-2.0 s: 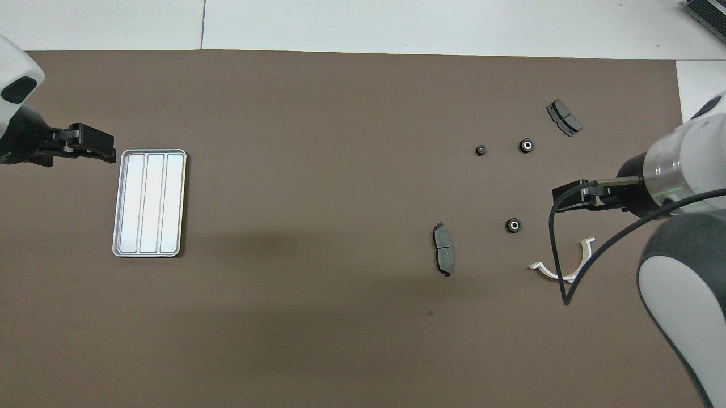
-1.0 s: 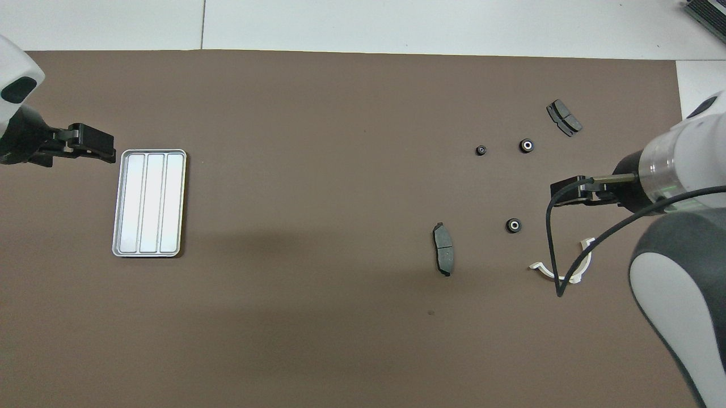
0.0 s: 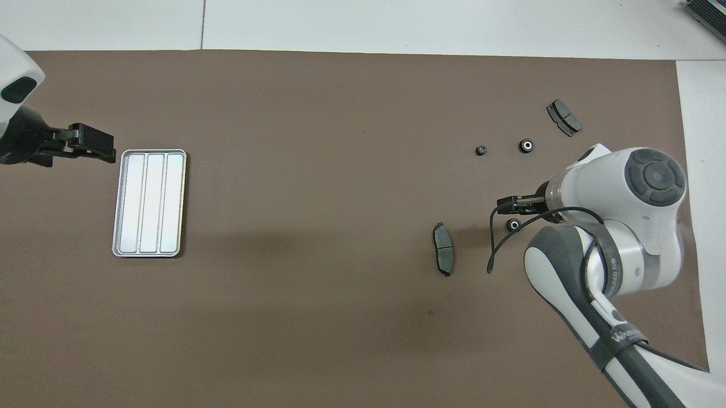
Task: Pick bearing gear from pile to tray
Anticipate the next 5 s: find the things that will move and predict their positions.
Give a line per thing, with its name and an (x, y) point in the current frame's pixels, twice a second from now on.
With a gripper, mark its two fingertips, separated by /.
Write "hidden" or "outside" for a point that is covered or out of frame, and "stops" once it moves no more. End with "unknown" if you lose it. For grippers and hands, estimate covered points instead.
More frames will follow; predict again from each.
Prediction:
black bearing gear: (513, 226) (513, 226) (513, 226) hidden hidden hidden hidden hidden hidden hidden (305, 223)
robot's left gripper: (108, 155)/(47, 159) (108, 155)/(47, 159) (108, 155)/(47, 159) (108, 155)/(47, 159) (108, 155)/(47, 158) (105, 153)/(44, 157) (127, 156)/(68, 162) (176, 141)/(123, 151) (195, 132)/(146, 145) (220, 125)/(173, 138) (295, 145)/(252, 154)
robot's right gripper: (547, 208)/(505, 209) (538, 213)/(500, 214) (528, 220)/(499, 221) (517, 221)/(504, 221) (504, 203)/(489, 202) (422, 199)/(407, 196) (348, 202)/(334, 198) (310, 211)/(295, 207) (313, 220)/(297, 216) (337, 213)/(298, 202) (432, 187)/(390, 178)

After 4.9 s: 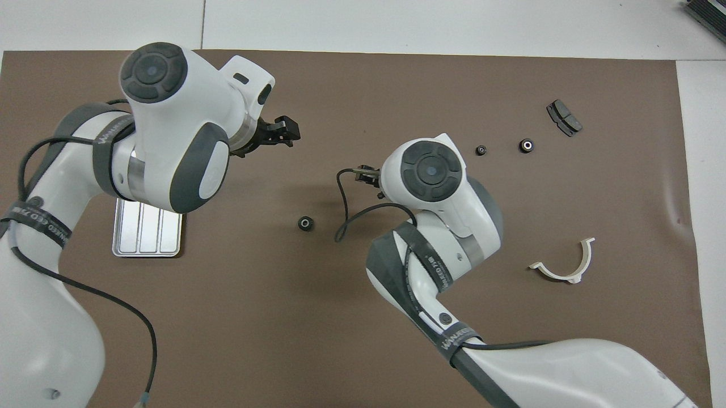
black bearing gear: (305, 223) (305, 223) (305, 223) hidden hidden hidden hidden (142, 197) (135, 218) (132, 229) (132, 229)
robot's left gripper: (286, 139)/(242, 150) (317, 174)/(281, 179) (319, 207)/(289, 210) (317, 217)/(292, 220) (313, 219)/(299, 221) (302, 198)/(287, 201) (198, 168)/(181, 171) (139, 202)/(123, 203) (133, 225)/(112, 223) (145, 205)/(111, 203) (194, 175)/(160, 176)
robot's right gripper: (414, 189)/(372, 178) (495, 176)/(452, 172) (549, 151)/(507, 151) (547, 138)/(508, 138) (542, 139)/(506, 137) (533, 142)/(519, 141) (535, 136)/(521, 136) (448, 151)/(433, 148) (369, 184)/(355, 180) (330, 208)/(316, 203) (324, 219)/(311, 215)

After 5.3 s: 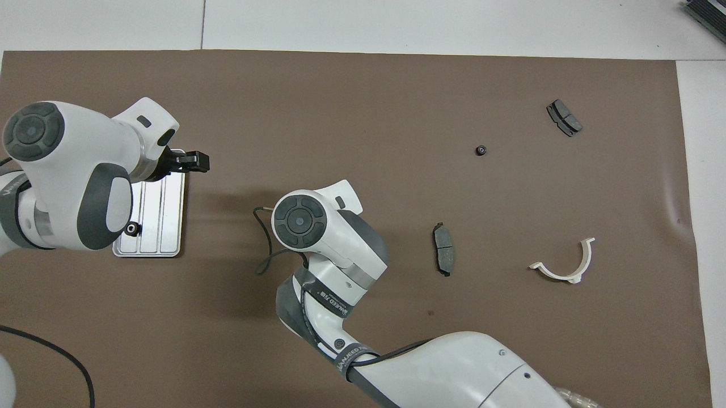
black bearing gear: hidden (315, 224) (315, 224) (315, 224) hidden hidden hidden (208, 176) (147, 201) (159, 213) (159, 213)
robot's left gripper: (203, 163)/(169, 166) (250, 149)/(220, 155) (316, 180)/(289, 182) (320, 213)/(297, 214) (325, 220)/(305, 221) (325, 223)/(311, 224) (305, 198)/(290, 200) (202, 168)/(186, 170) (152, 197)/(137, 197) (164, 204)/(128, 203) (175, 176)/(135, 177)
robot's right gripper: (330, 220)/(306, 213) (356, 198)/(316, 186) (457, 158)/(413, 149) (522, 137)/(479, 134) (509, 142)/(475, 140) (500, 147)/(474, 145) (493, 148)/(473, 147) (485, 146)/(476, 145) (447, 145)/(437, 143) (360, 191)/(350, 189) (324, 222)/(314, 220)

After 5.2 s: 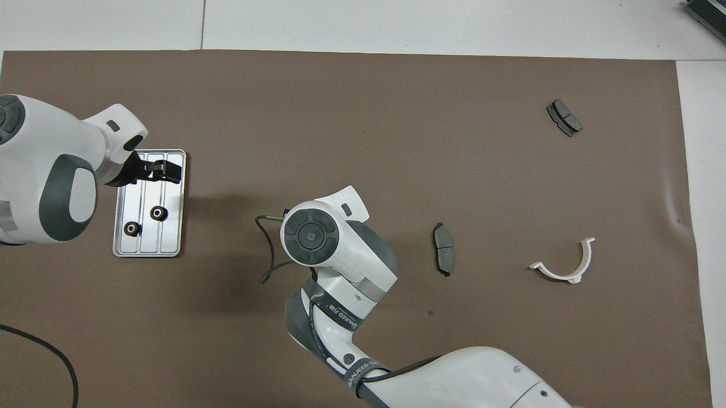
small black bearing gear: hidden hidden (313, 230) (313, 230) hidden hidden hidden hidden hidden (147, 181) (147, 181)
robot's left gripper: (185, 169)/(144, 171) (238, 157)/(199, 164) (310, 185)/(279, 190) (323, 220)/(297, 222) (323, 225)/(301, 227) (318, 227)/(305, 228) (309, 219)/(299, 220) (221, 170)/(210, 172) (136, 169)/(125, 170) (140, 176)/(120, 178) (126, 154)/(75, 156)
robot's right gripper: (323, 227)/(310, 224) (348, 218)/(310, 206) (431, 184)/(390, 169) (538, 160)/(490, 147) (612, 154)/(556, 144) (636, 173)/(576, 167) (625, 193)/(567, 188) stops

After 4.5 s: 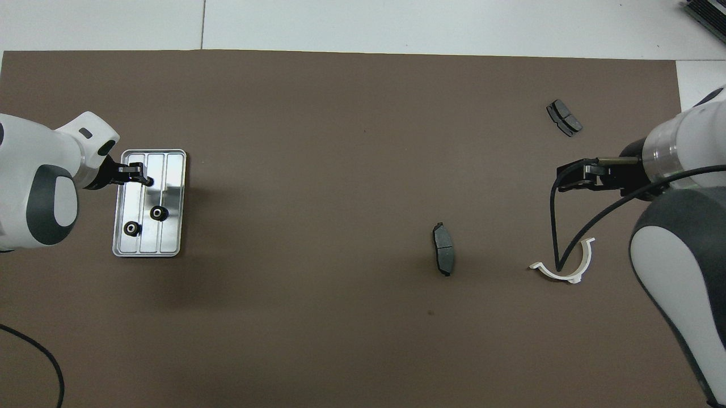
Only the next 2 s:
robot's left gripper: (138, 177)/(122, 178) (130, 155)/(80, 156) (72, 156)/(7, 157) (73, 162)/(8, 163) (74, 162)/(8, 163)

